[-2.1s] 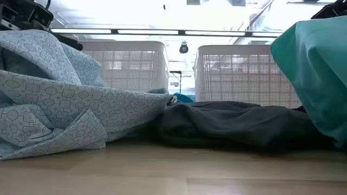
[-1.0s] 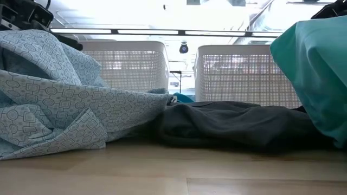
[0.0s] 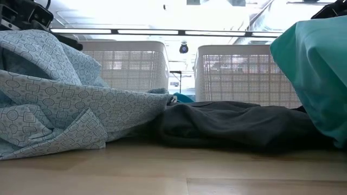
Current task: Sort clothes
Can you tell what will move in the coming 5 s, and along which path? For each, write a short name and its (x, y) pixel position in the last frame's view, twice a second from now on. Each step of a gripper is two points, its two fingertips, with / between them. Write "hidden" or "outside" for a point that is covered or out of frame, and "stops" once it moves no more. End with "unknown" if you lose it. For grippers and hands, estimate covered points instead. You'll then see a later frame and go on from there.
black garment: (309, 115) (309, 115) (309, 115) (309, 115) (309, 115) (309, 115) (305, 108) (296, 91) (248, 20) (268, 81) (263, 97)
robot's left gripper: (83, 48)/(79, 45) (83, 48)/(79, 45) (83, 44)/(79, 40) (84, 31)/(80, 26) (84, 25)/(80, 21) (84, 26)/(79, 21) (84, 31)/(80, 26) (84, 29)/(80, 24) stops
robot's right gripper: (295, 43)/(281, 54) (295, 43)/(281, 54) (282, 30)/(274, 46) (295, 28)/(285, 49) (313, 61)/(312, 67) (337, 107)/(342, 110) (345, 149)/outside (300, 79)/(301, 79) outside (260, 67)/(261, 67) (257, 112)/(258, 112)

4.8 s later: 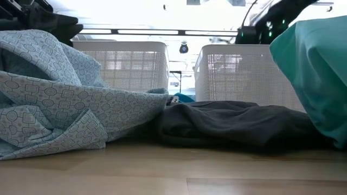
light blue patterned garment: (62, 102) (62, 102) (62, 102) (62, 102) (62, 102) (62, 102) (62, 104) (76, 88) (98, 61) (120, 33) (120, 51)
robot's left gripper: (84, 27)/(80, 23) (84, 27)/(80, 23) (83, 21)/(79, 16) outside outside (69, 51)/(66, 49) (82, 90)/(62, 94) (94, 149)/(78, 156) (132, 103)/(132, 103) outside outside
robot's right gripper: (255, 102)/(256, 102) (255, 116)/(262, 116) (249, 63)/(258, 64) outside (237, 19)/(236, 29) (220, 54)/(223, 59) (218, 54)/(222, 58) (218, 52)/(221, 58) stops

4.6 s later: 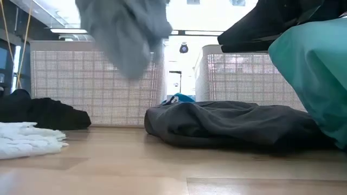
light blue patterned garment: (125, 27) (119, 57) (113, 87) (105, 93) (99, 99) (97, 104) (95, 107) stops
robot's left gripper: outside outside (130, 62)/(130, 62) (117, 118)/(117, 118) (125, 100)/(127, 100) (127, 54)/(131, 51) (145, 7)/outside outside outside outside (151, 6)/outside
robot's right gripper: (218, 51)/(220, 57) (215, 51)/(219, 58) (214, 53)/(218, 60) (215, 56)/(219, 63) (215, 56)/(219, 63) (215, 56)/(219, 63) (215, 56)/(219, 63) (215, 56)/(219, 63) (204, 35)/(209, 44) (207, 19)/(210, 31) (313, 42)/(300, 67)

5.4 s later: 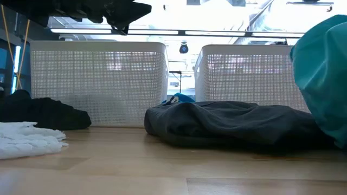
teal drawstring pants: (326, 78) (334, 100) (334, 111) (334, 121) (309, 69) (278, 19) (263, 7) (265, 13) (250, 24) (223, 46) (215, 62)
robot's left gripper: (151, 7)/outside (152, 8)/outside (152, 8)/outside (152, 8)/outside (152, 11)/outside outside outside outside outside outside (164, 5)/outside
robot's right gripper: outside outside outside outside (321, 51)/(321, 53) outside outside outside outside (189, 9)/(188, 12) (176, 13)/(176, 16)

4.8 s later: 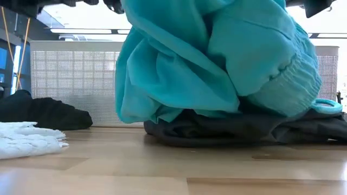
teal drawstring pants: (217, 62) (213, 62) (211, 61) (212, 57) (214, 52) (182, 40) (142, 25) (125, 21) (119, 20) (117, 16) (116, 35)
robot's left gripper: outside (174, 16)/(168, 2) (184, 28)/(178, 17) (183, 30)/(178, 23) (178, 19)/(177, 18) outside outside outside outside outside (111, 4)/(112, 4)
robot's right gripper: (178, 16)/(178, 19) (173, 18)/(173, 20) (172, 22)/(172, 24) (173, 26)/(173, 30) (204, 6)/(204, 23) (234, 35)/(235, 45) (228, 75)/(232, 78) (220, 80)/(225, 81) (222, 5)/(224, 11) (233, 3)/(239, 3) (242, 19)/(250, 22)

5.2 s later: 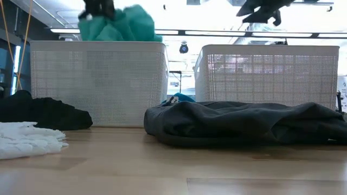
teal drawstring pants: (115, 49) (111, 82) (110, 85) (110, 86) (110, 88) stops
dark navy garment with tag: hidden hidden hidden hidden hidden hidden hidden hidden (247, 41) (249, 86) hidden
robot's left gripper: (118, 31)/(120, 30) (110, 92)/(112, 93) (106, 88)/(117, 87) (121, 46)/(126, 42) (131, 35)/(136, 30) (132, 38)/(138, 33) (134, 36)/(140, 31) (139, 29)/(145, 23) stops
robot's right gripper: (233, 20)/(239, 25) (234, 39)/(239, 44) (235, 40)/(238, 46) (251, 22)/(253, 36) outside/(337, 34) outside outside outside (242, 49)/(242, 50) (252, 91)/(252, 91) (247, 69)/(252, 71)

